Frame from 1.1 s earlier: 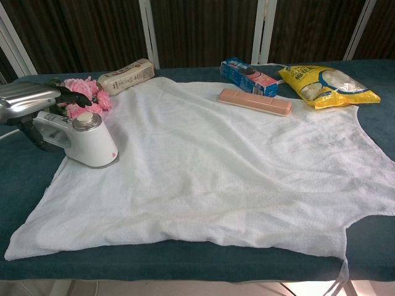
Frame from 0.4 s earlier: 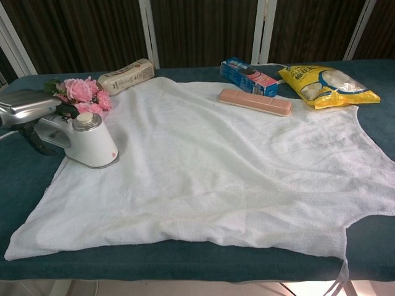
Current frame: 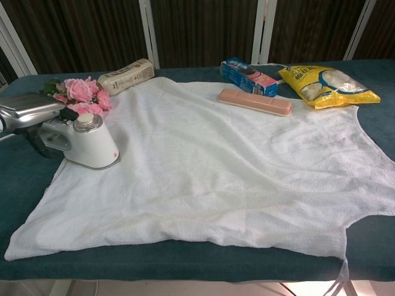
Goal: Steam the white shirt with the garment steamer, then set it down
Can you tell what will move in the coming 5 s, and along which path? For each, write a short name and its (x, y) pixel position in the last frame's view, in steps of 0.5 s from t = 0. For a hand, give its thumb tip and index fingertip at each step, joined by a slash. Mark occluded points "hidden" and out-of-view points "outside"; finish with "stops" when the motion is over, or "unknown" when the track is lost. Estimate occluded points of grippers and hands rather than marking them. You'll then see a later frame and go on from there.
white handheld garment steamer: (82, 139) (81, 141) (84, 142) (89, 143) (90, 140) (82, 123) (105, 118) (129, 129) (116, 133) (105, 127) (113, 137)
five-fingered robot hand: (58, 156)/(74, 121) (60, 154)/(74, 125) (65, 153)/(76, 126) (73, 153)/(80, 128) (83, 153)/(83, 128) (84, 138)/(70, 115) (109, 134)/(90, 114) (132, 145)/(117, 124) (119, 150)/(106, 127) (110, 146)/(94, 125) (117, 158)/(102, 134)

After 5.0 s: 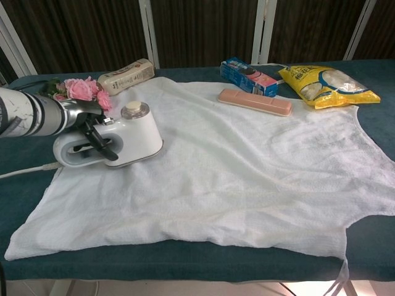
white handheld garment steamer: (113, 137) (116, 157) (99, 135) (103, 138) (107, 144) (63, 133) (32, 136) (45, 145) stops
five-fingered robot hand: (117, 158)/(102, 134) (118, 178)/(109, 150) (104, 155)/(89, 130) (108, 158)/(92, 133) (111, 166)/(97, 139) (64, 155)/(49, 127) (24, 158)/(12, 127) (30, 168)/(23, 133) (24, 161)/(37, 119) (23, 149)/(43, 107) outside

